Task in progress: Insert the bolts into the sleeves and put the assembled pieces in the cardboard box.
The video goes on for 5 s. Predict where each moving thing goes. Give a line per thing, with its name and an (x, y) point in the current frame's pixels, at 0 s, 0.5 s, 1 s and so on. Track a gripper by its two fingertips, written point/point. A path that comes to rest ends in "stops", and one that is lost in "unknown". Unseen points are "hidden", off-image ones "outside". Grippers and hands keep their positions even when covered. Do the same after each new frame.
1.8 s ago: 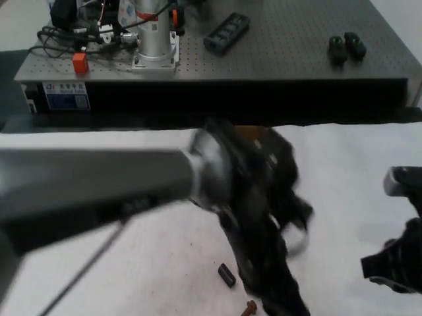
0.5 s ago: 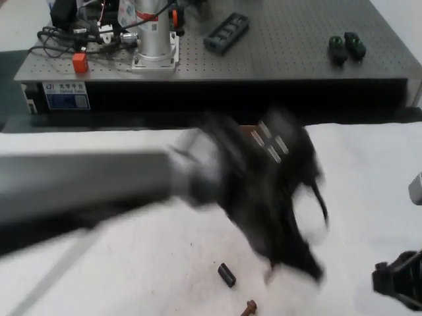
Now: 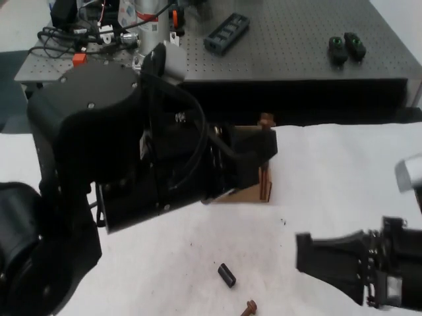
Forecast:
copper-colored bolt: (265, 157) (269, 160) (272, 162) (284, 147) (316, 105) (263, 103) (245, 165) hidden hidden hidden hidden
black sleeve: (303, 250) (282, 233) (270, 216) (283, 177) (318, 97) (263, 97) (243, 160) hidden hidden hidden hidden
left gripper: (274, 141)/(268, 147) (278, 144)/(272, 150) (281, 145)/(275, 151) (285, 141)/(280, 148) (283, 128)/(278, 139) (214, 147)/(204, 142) (199, 163)/(192, 151) (192, 156)/(184, 149) (184, 149)/(176, 147) (164, 119)/(156, 121) (160, 121)/(153, 122)
right gripper: (300, 256)/(305, 251) (279, 240)/(284, 234) (266, 225)/(272, 218) (279, 185)/(284, 179) (311, 103)/(318, 97) (258, 101)/(265, 94) (225, 149)/(245, 158) (214, 191)/(232, 198) (203, 233)/(220, 238) (214, 288)/(231, 290) (208, 283)/(227, 282)

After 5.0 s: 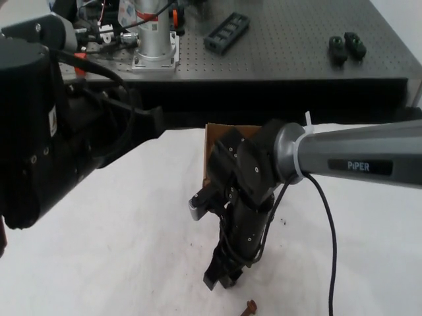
copper-colored bolt: (248, 310) (248, 310) (248, 310) (248, 310) hidden hidden (269, 149) (278, 143) (281, 144) (287, 145) (292, 144)
black sleeve: (227, 275) (228, 271) (323, 238) (372, 271) (373, 272) (327, 281) (286, 269) (277, 217) (278, 201) (282, 189) (286, 172)
left gripper: (160, 121)/(153, 122) (171, 171)/(158, 144) (230, 237)/(202, 244) (272, 307)/(243, 300) (268, 315)/(249, 315) (271, 219)/(258, 217) (277, 136)/(269, 135) (286, 128)/(279, 131) (290, 129)/(283, 132) (295, 133)/(288, 136) (293, 142)/(286, 143)
right gripper: (208, 283)/(227, 282) (213, 279)/(233, 275) (309, 236)/(326, 242) (358, 270)/(373, 277) (358, 271)/(374, 278) (318, 278)/(328, 283) (281, 265)/(287, 268) (270, 211)/(277, 213) (271, 195)/(278, 198) (275, 182)/(282, 185) (280, 163)/(287, 170)

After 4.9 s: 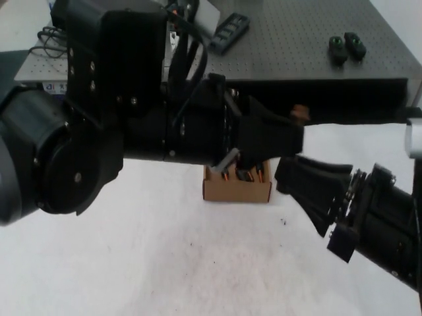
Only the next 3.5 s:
copper-colored bolt: (293, 146) (288, 138) (274, 142) (255, 156) (235, 169) (231, 172) stops
black sleeve: (286, 176) (287, 155) (275, 152) (255, 160) (235, 169) (231, 171) stops
left gripper: (300, 139)/(293, 142) (265, 152)/(257, 149) (229, 183)/(221, 179) (191, 225)/(184, 224) (153, 267)/(147, 270) outside outside outside
right gripper: (280, 169)/(287, 172) (280, 140)/(286, 162) (268, 133)/(277, 160) (248, 142)/(261, 162) (228, 151)/(245, 164) (256, 198)/(271, 204) (297, 254)/(307, 254) (337, 311)/(344, 304)

